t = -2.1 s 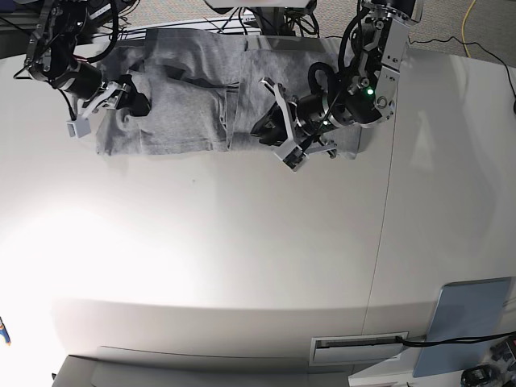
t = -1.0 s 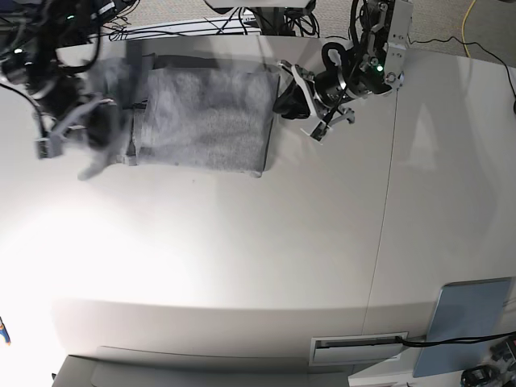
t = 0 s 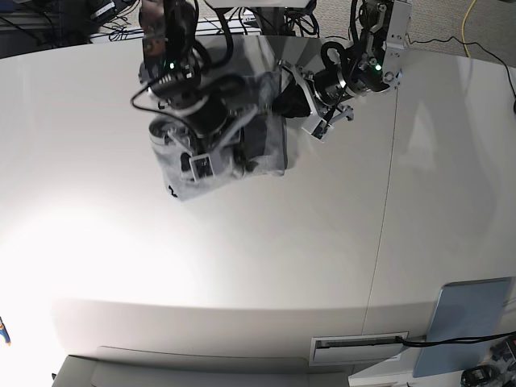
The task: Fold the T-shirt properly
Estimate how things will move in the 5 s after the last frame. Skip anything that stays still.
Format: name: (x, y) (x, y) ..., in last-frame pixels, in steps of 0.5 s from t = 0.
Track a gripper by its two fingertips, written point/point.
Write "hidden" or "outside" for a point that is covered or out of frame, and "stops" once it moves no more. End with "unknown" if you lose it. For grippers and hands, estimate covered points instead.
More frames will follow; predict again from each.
robot's left gripper: (284, 117)/(277, 112) (285, 116)/(279, 111) (294, 129)/(286, 124) (270, 128)/(256, 120) (262, 126)/(253, 122) (280, 130)/(254, 118) (271, 120)/(248, 111) (252, 114)/(249, 113) (284, 127)/(263, 121) (269, 135)/(262, 132) (262, 118)/(260, 117)
robot's right gripper: (252, 155)/(249, 156) (300, 173)/(283, 181) (256, 182)/(237, 191) (97, 177)/(79, 179) (57, 157)/(40, 158) stops

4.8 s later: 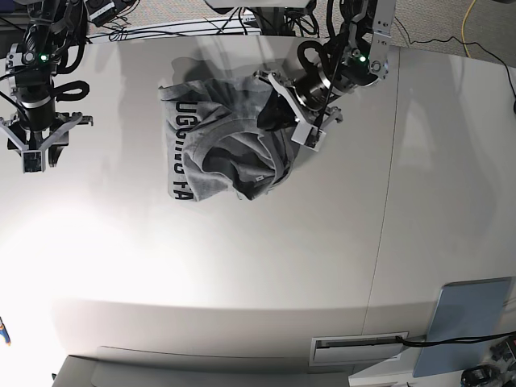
grey T-shirt with black lettering: (230, 135) (230, 132) (235, 129) (236, 129) (236, 129) (248, 130) (260, 132) (262, 132) (262, 132) (268, 145) (272, 157)
robot's left gripper: (267, 130)/(263, 128) (278, 110)/(276, 109) (309, 85)/(307, 84) (326, 119)/(306, 110) (284, 172)/(265, 164) (274, 177)/(272, 175) (349, 174)/(347, 174) (312, 164)/(308, 160) (234, 59)/(234, 58) (282, 86)/(281, 85) (339, 128)/(338, 128)
robot's right gripper: (57, 157)/(40, 158) (57, 158)/(40, 159) (57, 158)/(40, 159) (57, 158)/(40, 159) (57, 157)/(40, 158) (57, 157)/(40, 158) (57, 157)/(40, 158) (63, 158)/(46, 159) (61, 158)/(46, 159) (76, 163)/(70, 164) (141, 197)/(140, 197)

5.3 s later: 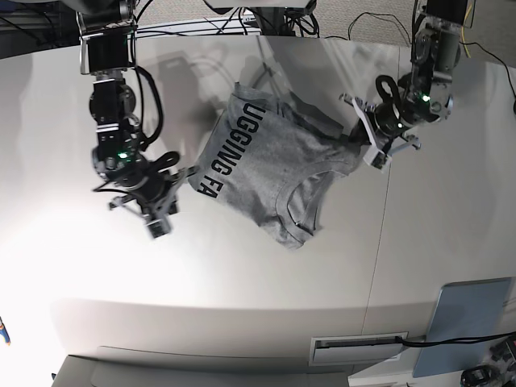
grey T-shirt with black lettering: (272, 162) (271, 162) (269, 159) (268, 156) (270, 156) (271, 156) (275, 156) (279, 155) stops
robot's left gripper: (355, 140)/(354, 140) (328, 141)/(328, 141) (329, 170)/(329, 170) (333, 208)/(332, 208) (366, 186)/(366, 186) (340, 124)/(339, 124) (325, 127)/(324, 127) (357, 136)/(356, 136) (408, 73)/(408, 73) (409, 11)/(409, 11) outside
robot's right gripper: (176, 205)/(176, 205) (199, 175)/(199, 175) (209, 128)/(208, 128) (218, 87)/(218, 87) (199, 109)/(199, 109) (186, 143)/(186, 143) (212, 123)/(212, 123) (236, 97)/(236, 97) (168, 73)/(167, 73) (133, 1)/(133, 1) outside

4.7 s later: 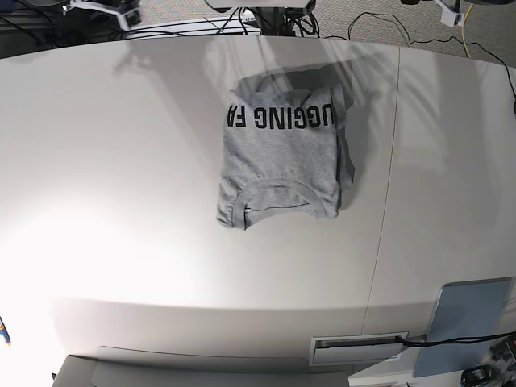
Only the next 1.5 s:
robot's left gripper: (407, 2)/(407, 2) outside outside (347, 6)/(342, 7)
robot's right gripper: (114, 4)/(113, 4) outside outside (159, 10)/(159, 10)

